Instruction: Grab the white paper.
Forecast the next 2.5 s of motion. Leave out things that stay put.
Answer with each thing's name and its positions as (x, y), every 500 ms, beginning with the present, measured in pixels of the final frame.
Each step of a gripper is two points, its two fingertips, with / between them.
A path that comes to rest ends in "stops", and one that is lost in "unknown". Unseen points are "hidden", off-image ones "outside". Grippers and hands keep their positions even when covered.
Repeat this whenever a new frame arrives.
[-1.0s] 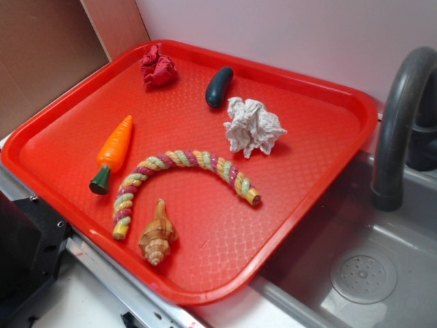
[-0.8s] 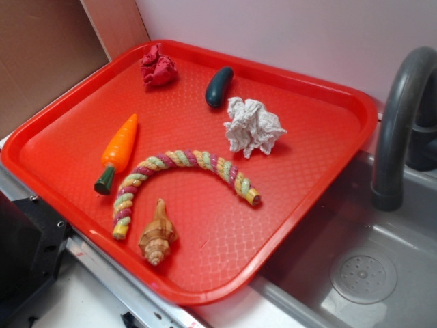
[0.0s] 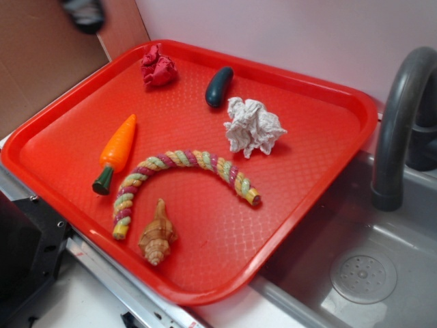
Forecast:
crumpled white paper: (254, 127) (254, 127) (254, 127) (245, 119) (237, 111) (230, 105)
robot's right gripper: outside/(108, 24) (249, 45)/(245, 88) (265, 92)/(255, 130) (246, 103)/(236, 135) (248, 124)/(243, 146) (213, 93)/(216, 107)

